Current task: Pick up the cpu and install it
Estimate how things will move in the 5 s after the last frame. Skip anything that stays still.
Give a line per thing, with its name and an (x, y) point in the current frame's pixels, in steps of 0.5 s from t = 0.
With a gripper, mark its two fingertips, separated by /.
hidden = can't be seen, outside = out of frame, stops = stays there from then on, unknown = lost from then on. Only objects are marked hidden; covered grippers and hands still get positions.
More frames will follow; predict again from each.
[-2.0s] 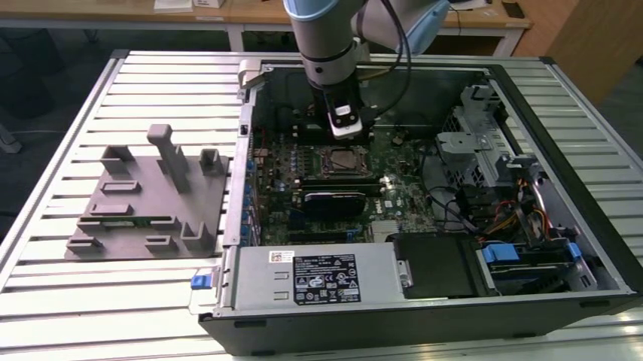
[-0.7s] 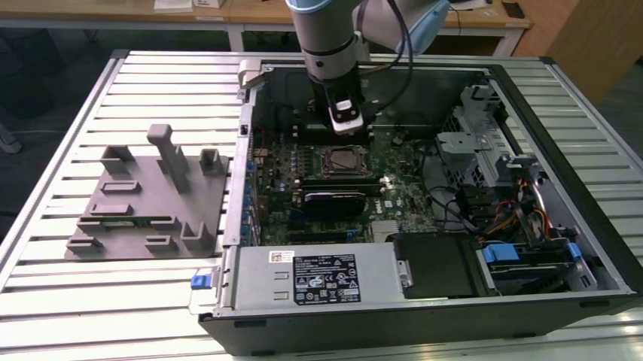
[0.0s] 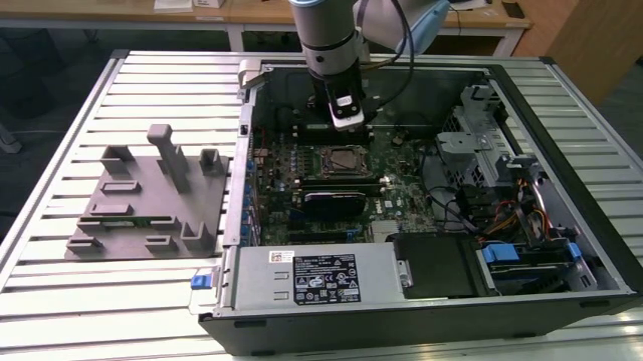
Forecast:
gripper: (349, 137)/(348, 137) (349, 138)/(348, 138) (349, 141)/(348, 141) (347, 143)/(346, 143) (346, 146)/(346, 146) (346, 149)/(346, 149) (347, 153)/(346, 153) (347, 156)/(346, 156) stops

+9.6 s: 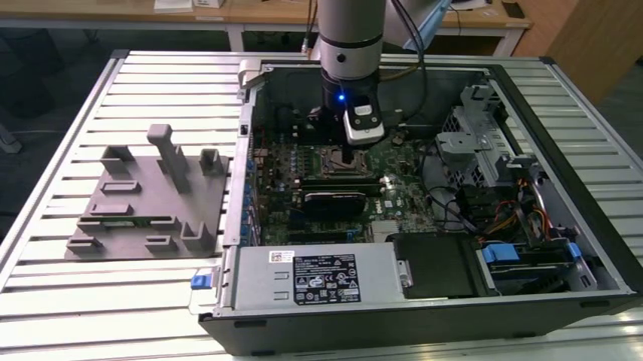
metal CPU socket lever: (359, 160) (358, 161) (357, 162) (357, 163) (356, 164) (354, 165) (352, 166) (351, 167) stops
gripper: (348, 160)/(348, 160) (349, 163)/(348, 163) (349, 165)/(348, 165) (348, 166)/(348, 166) (347, 166)/(347, 166) (345, 166)/(344, 166) (343, 167)/(342, 167) (337, 169)/(336, 169) (335, 169)/(335, 169) stops

